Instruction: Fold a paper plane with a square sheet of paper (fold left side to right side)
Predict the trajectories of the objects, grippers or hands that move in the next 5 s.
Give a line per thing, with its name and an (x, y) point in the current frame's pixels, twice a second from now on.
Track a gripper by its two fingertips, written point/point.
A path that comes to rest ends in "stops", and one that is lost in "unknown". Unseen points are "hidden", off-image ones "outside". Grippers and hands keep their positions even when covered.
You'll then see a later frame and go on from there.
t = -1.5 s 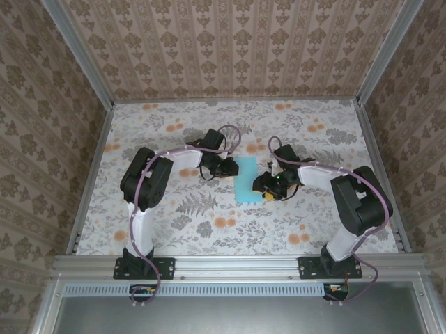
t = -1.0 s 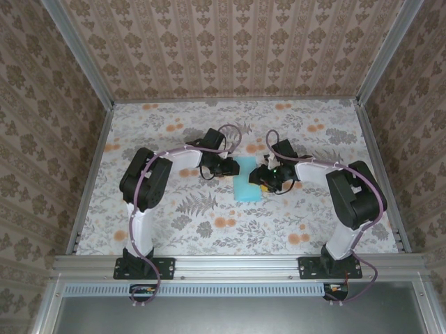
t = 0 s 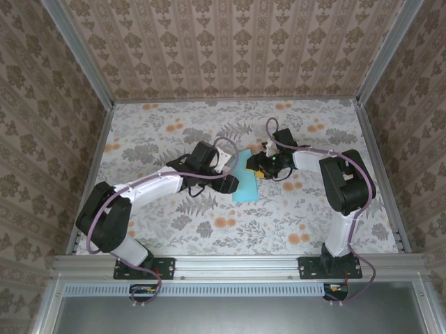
robot's left gripper: (224, 179)/(236, 185) (226, 181)/(239, 190) (226, 179)/(239, 188) (236, 184)/(250, 199) (247, 185)/(262, 206) (244, 182)/(258, 202) (248, 188)/(253, 196) (250, 191)/(251, 192) (248, 188)/(248, 189) (244, 187)/(245, 188) (243, 186)/(243, 186)
robot's right gripper: (245, 169)/(252, 174) (243, 170)/(251, 174) (244, 169)/(251, 172) (245, 167)/(251, 170) (246, 170)/(251, 173) (245, 169)/(250, 172) (246, 170)/(251, 173) (246, 170)/(251, 174) (251, 158)/(259, 164) (262, 177)/(264, 178) (252, 197)/(252, 197)

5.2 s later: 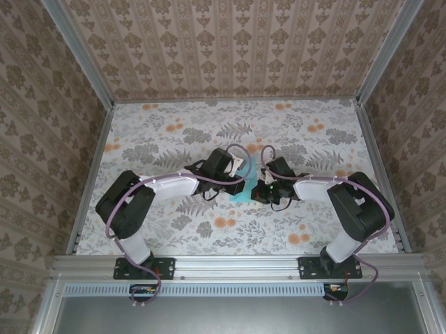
robot's left gripper: (242, 186)/(243, 186) (238, 186)/(239, 187) (236, 184)/(237, 184) stops

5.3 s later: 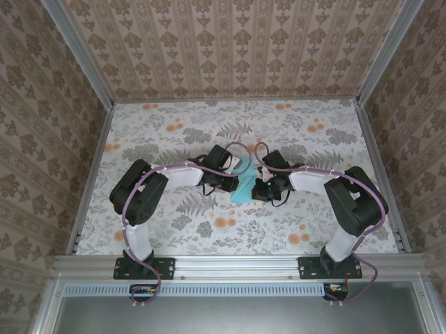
robot's left gripper: (234, 185)/(235, 186) (235, 186)/(236, 186) (235, 186)/(236, 187) (235, 186)/(237, 187) (236, 187)/(237, 187) (231, 179)/(237, 181) (238, 192)/(242, 193) (240, 197)/(243, 198) (237, 200)/(240, 200) (237, 202)/(240, 203) (235, 209)/(237, 209)
robot's right gripper: (253, 199)/(253, 199) (254, 194)/(254, 194) (245, 181)/(245, 181) (243, 184)/(243, 185) (245, 188)/(246, 188) stops

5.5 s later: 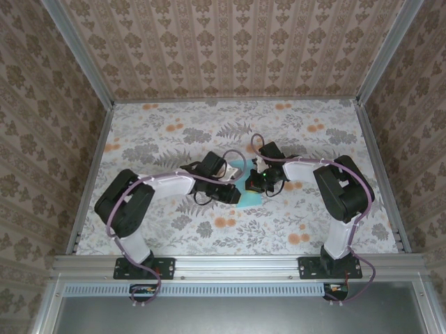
robot's right gripper: (247, 190)/(247, 190) (247, 190)/(247, 190) (246, 189)/(246, 189) (244, 197)/(244, 197) (245, 195)/(245, 195) (248, 191)/(248, 191) (255, 185)/(255, 185) (260, 179)/(260, 180) (250, 183)/(251, 183) (249, 188)/(249, 188) (249, 188)/(250, 188)

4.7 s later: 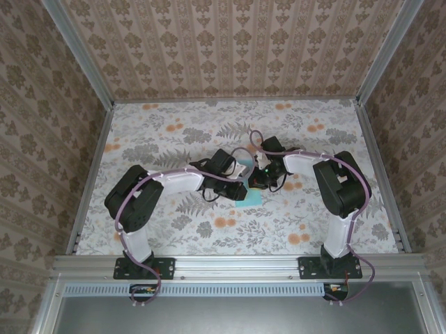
turquoise paper sheet: (246, 183) (246, 183) (246, 183) (246, 183) (246, 183) (246, 183) (246, 183) (247, 180) (247, 177) (248, 173) (247, 135)
robot's left gripper: (243, 196)/(245, 197) (243, 199)/(245, 199) (236, 206)/(238, 207) (230, 198)/(234, 199) (220, 178)/(229, 179) (227, 182)/(237, 183) (237, 184)/(239, 184) (235, 182)/(236, 182) (234, 183)/(235, 183) (216, 174)/(230, 174) (207, 146)/(219, 145)
robot's right gripper: (249, 188)/(249, 188) (250, 188)/(250, 188) (250, 188)/(250, 188) (250, 187)/(250, 187) (259, 164)/(267, 165) (270, 171)/(284, 175) (266, 170)/(279, 174) (254, 177)/(264, 181) (245, 179)/(251, 183) (248, 174)/(248, 174) (253, 134)/(253, 134)

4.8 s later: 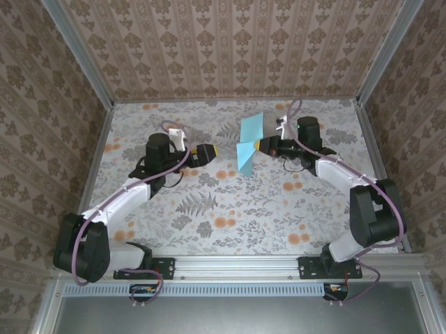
turquoise paper sheet: (249, 143) (241, 118) (237, 116) (231, 131) (225, 148) (220, 165) (221, 180) (226, 185) (230, 184) stops
robot's left gripper: (202, 152)/(217, 150) (224, 136)/(232, 138) (229, 133)/(232, 134) (229, 133)/(230, 133) (225, 154)/(225, 154) (217, 174)/(217, 174) (221, 182)/(221, 182) (233, 186)/(235, 187) (237, 187)/(247, 188) (216, 175)/(227, 172) (214, 186)/(225, 182)
robot's right gripper: (254, 146)/(254, 146) (248, 121)/(248, 121) (244, 122)/(244, 122) (245, 128)/(245, 128) (271, 134)/(282, 135) (304, 149)/(329, 157) (315, 150)/(341, 161) (309, 152)/(335, 162) (293, 156)/(316, 163) (262, 165)/(271, 168) (238, 167)/(245, 168)

